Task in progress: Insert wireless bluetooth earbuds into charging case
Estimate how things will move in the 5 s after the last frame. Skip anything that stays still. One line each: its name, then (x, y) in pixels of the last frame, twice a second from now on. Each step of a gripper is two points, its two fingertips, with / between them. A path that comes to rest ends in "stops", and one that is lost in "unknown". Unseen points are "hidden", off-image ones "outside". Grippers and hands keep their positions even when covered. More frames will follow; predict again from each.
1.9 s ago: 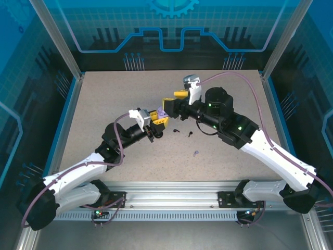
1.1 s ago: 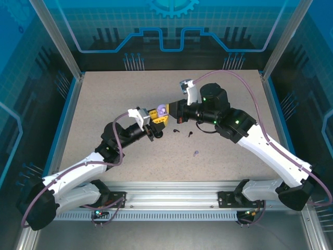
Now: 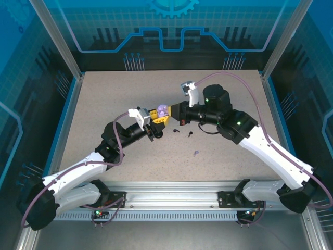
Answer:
purple charging case: (162, 111) (163, 111) (159, 114) (158, 116) (159, 116) (160, 116) stops
purple earbud: (161, 113) (161, 114) (157, 117) (156, 118) (157, 118) (158, 118) stops
robot's left gripper: (164, 110)/(166, 114) (163, 111)/(166, 114) (159, 113)/(162, 116) (159, 115)/(162, 119) stops
robot's right gripper: (170, 105)/(170, 105) (193, 110)/(203, 111) (201, 133)/(214, 137) (203, 138)/(216, 144) (201, 141)/(213, 147) (198, 141)/(208, 148) (195, 146)/(203, 151) (194, 147)/(200, 151) (195, 148)/(200, 151) (197, 149)/(199, 151) (197, 133)/(198, 134)

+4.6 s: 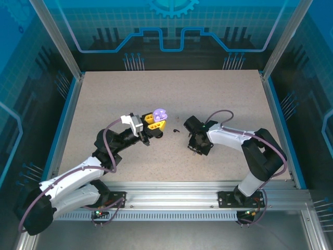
purple charging case: (160, 115) (162, 115) (164, 115) (167, 113) (167, 111) (167, 110) (166, 110) (167, 110) (168, 110) (169, 111) (171, 113)
purple earbud: (158, 117) (160, 117) (162, 117) (165, 115) (165, 113) (165, 113) (164, 113) (165, 112) (166, 112) (167, 113) (169, 115)
purple earbud: (195, 153) hidden hidden hidden (170, 109) hidden hidden hidden (171, 110) (172, 112) (174, 114)
robot's left gripper: (161, 114)/(163, 118) (162, 115)/(164, 118) (165, 114)/(167, 118) (168, 113)/(170, 116) (168, 110)/(171, 113) (168, 110)/(171, 113) (168, 110)/(171, 113) (168, 109)/(171, 113) (168, 109)/(171, 113) (169, 110)/(171, 114) (173, 113)/(175, 116)
robot's right gripper: (197, 148)/(198, 150) (196, 124)/(198, 125) (190, 90)/(192, 91) (178, 94)/(180, 95) (175, 101)/(176, 101) (174, 101)/(176, 101) (172, 103)/(174, 104) (169, 104)/(180, 105) (182, 87)/(194, 90) (168, 90)/(169, 90) (174, 106)/(174, 106)

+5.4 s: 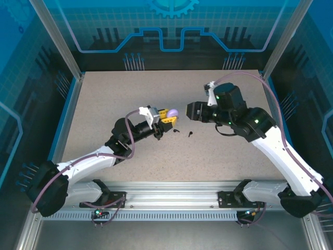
purple charging case: (172, 114) (172, 113) (147, 104) hidden hidden (138, 118) stops
robot's left gripper: (173, 111)/(175, 114) (171, 112)/(173, 114) (147, 107)/(150, 106) (137, 119)/(140, 117) (138, 119)/(140, 117) (136, 119)/(141, 114) (120, 121)/(128, 113) (118, 109)/(129, 100) (117, 108)/(130, 98) (114, 108)/(127, 97) (112, 105)/(124, 94)
robot's right gripper: (190, 106)/(200, 108) (203, 122)/(216, 126) (203, 126)/(215, 130) (200, 125)/(212, 130) (199, 124)/(211, 128) (197, 122)/(209, 126) (196, 120)/(208, 124) (183, 119)/(196, 122) (164, 120)/(177, 123) (157, 118)/(169, 124) (155, 126)/(167, 131)

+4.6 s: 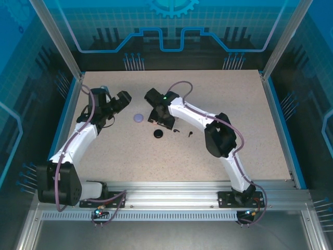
black charging case: (158, 134) (158, 134) (158, 134) (159, 139) (160, 147) (160, 147) (161, 147) (162, 144) (167, 136) (172, 129) (177, 121)
robot's left gripper: (113, 107)/(126, 97) (112, 105)/(124, 94) (112, 106)/(124, 95) (111, 107)/(124, 96) (111, 106)/(123, 95) (111, 106)/(124, 95) (113, 109)/(125, 98) (114, 107)/(125, 96) (127, 106)/(138, 98) (143, 117)/(155, 112) (154, 120)/(165, 119)
robot's right gripper: (156, 120)/(167, 125) (155, 127)/(167, 132) (156, 129)/(166, 133) (155, 132)/(163, 133) (158, 143)/(167, 143) (157, 144)/(168, 144) (158, 144)/(167, 145) (159, 144)/(167, 145) (162, 133)/(170, 135) (178, 123)/(185, 126) (181, 111)/(187, 116)

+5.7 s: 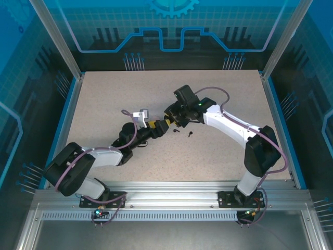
black charging case: (169, 119) (166, 118) (165, 118) (165, 119) (165, 119) (163, 114) (168, 116) (172, 118) stops
robot's left gripper: (159, 120)/(168, 119) (160, 118)/(166, 117) (160, 117)/(165, 117) (162, 117)/(165, 117) (163, 117)/(165, 116) (162, 112)/(164, 111) (170, 112)/(172, 113) (171, 115)/(172, 116) (171, 115)/(172, 116) (171, 116)/(172, 117) (169, 114)/(171, 115)
robot's right gripper: (169, 112)/(174, 119) (166, 112)/(170, 119) (165, 113)/(170, 119) (165, 113)/(169, 120) (163, 110)/(170, 120) (187, 104)/(196, 112) (184, 118)/(193, 119) (178, 118)/(186, 118) (177, 116)/(185, 116) (183, 116)/(191, 118) (183, 108)/(191, 117)

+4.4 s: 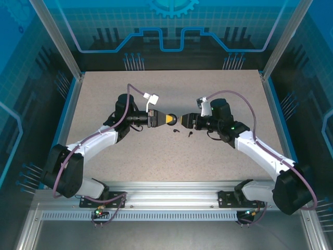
robot's right gripper: (182, 117)/(190, 118) (185, 109)/(194, 116) (170, 102)/(177, 114) (167, 106)/(172, 114) (168, 106)/(172, 113) (169, 106)/(173, 113) (169, 106)/(172, 112) (170, 106)/(174, 112) (177, 98)/(184, 111) (189, 108)/(200, 114) (178, 116)/(189, 117)

